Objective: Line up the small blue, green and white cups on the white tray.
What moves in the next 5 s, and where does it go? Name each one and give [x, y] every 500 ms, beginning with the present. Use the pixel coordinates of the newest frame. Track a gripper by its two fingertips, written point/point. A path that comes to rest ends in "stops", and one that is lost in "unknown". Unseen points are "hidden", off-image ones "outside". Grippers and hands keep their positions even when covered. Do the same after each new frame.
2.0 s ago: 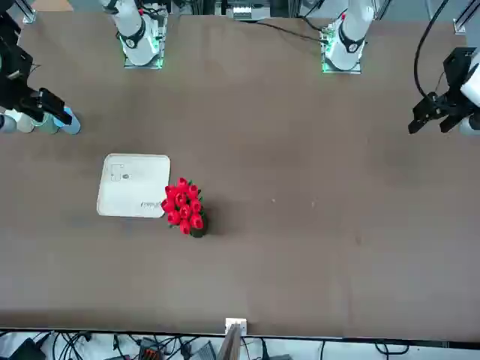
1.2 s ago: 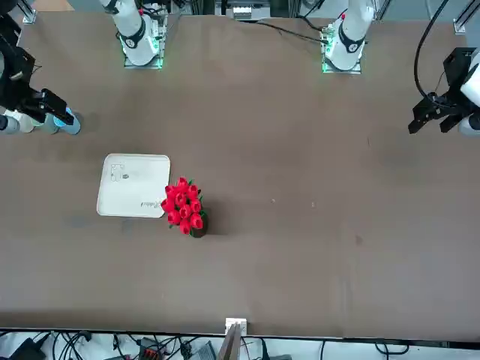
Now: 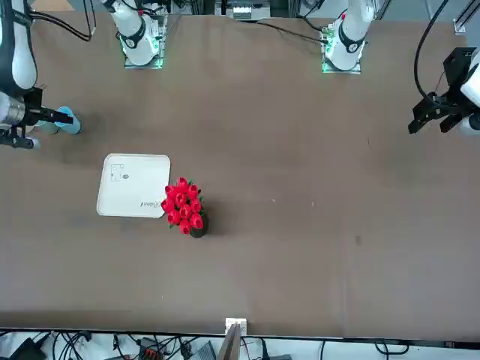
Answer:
small blue cup: [67, 121] [67, 121] [67, 121] [67, 121] [67, 121] [67, 122] [65, 130] [86, 148] [123, 168] [145, 179] [150, 183]
left gripper: [73, 121]/[63, 121] [77, 118]/[57, 124] [81, 121]/[60, 129] [84, 123]/[63, 131] [81, 123]/[65, 130] [78, 124]/[66, 130] [78, 130]/[66, 138] [100, 144]/[87, 155] [135, 164]/[125, 176] [156, 175]/[146, 188] [160, 180]/[150, 191]

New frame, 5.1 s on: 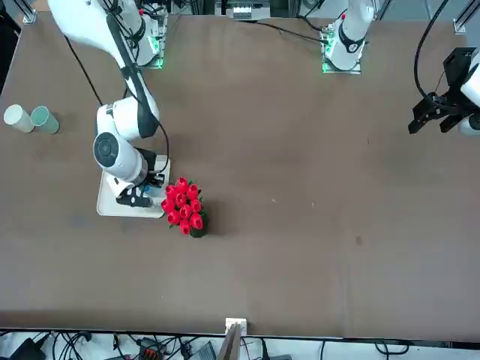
left gripper: [161, 181]/[151, 192] [163, 182]/[152, 193] [167, 182]/[145, 194] [140, 163]/[112, 187] [87, 146]/[76, 171] [35, 128]/[41, 155] [24, 119]/[26, 144] [37, 117]/[37, 141] [39, 112]/[38, 135] [42, 116]/[42, 132] [42, 118]/[45, 129]

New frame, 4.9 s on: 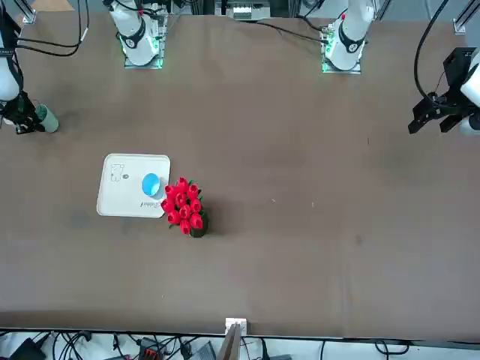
small green cup: [46, 119] [47, 119] [63, 139] [105, 169] [125, 184] stops
left gripper: [42, 119]/[44, 130] [43, 121]/[47, 131] [58, 142]/[64, 153] [99, 172]/[104, 183] [122, 188]/[123, 199] [124, 188]/[125, 198] [125, 188]/[127, 198] [127, 187]/[128, 198] [117, 178]/[117, 196] [96, 161]/[94, 191] [64, 146]/[61, 175]

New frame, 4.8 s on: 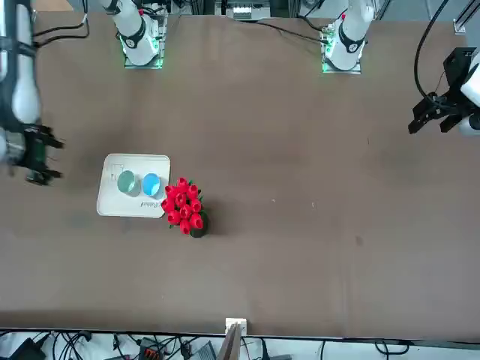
small white cup: hidden hidden [19, 119] [19, 119] [19, 119] [19, 119] [20, 120] [22, 123] [33, 134] [53, 151] [70, 164]
left gripper: [64, 146]/[61, 175] outside outside [8, 107]/[8, 132] [14, 109]/[13, 133] [17, 115]/[19, 134] [16, 121]/[22, 133] [16, 125]/[23, 136] [27, 137]/[36, 147] [47, 155]/[59, 165] [66, 168]/[75, 178]

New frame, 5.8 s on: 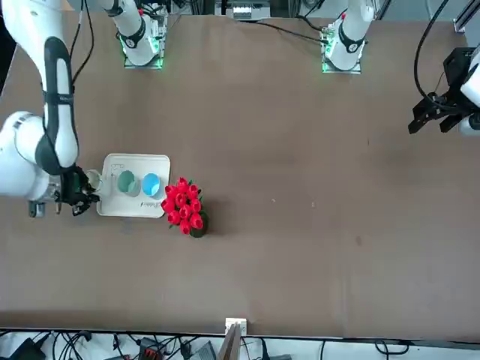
small white cup: [96, 182] [99, 183] [103, 182] stops
left gripper: [95, 189]/[100, 199] [97, 189]/[102, 199] [102, 187]/[106, 196] [105, 186]/[110, 195] [98, 177]/[103, 191] [82, 160]/[90, 182] [65, 142]/[76, 173] [42, 132]/[59, 156] [37, 129]/[55, 152] [40, 133]/[35, 146] [43, 139]/[10, 137]

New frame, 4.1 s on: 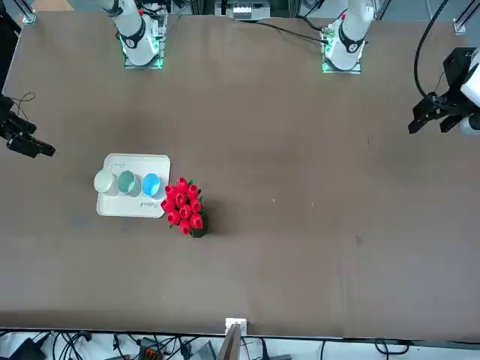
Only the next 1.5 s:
left gripper: [37, 129]/[55, 152] [41, 135]/[29, 143] [46, 138]/[12, 136] [55, 134]/[21, 136]

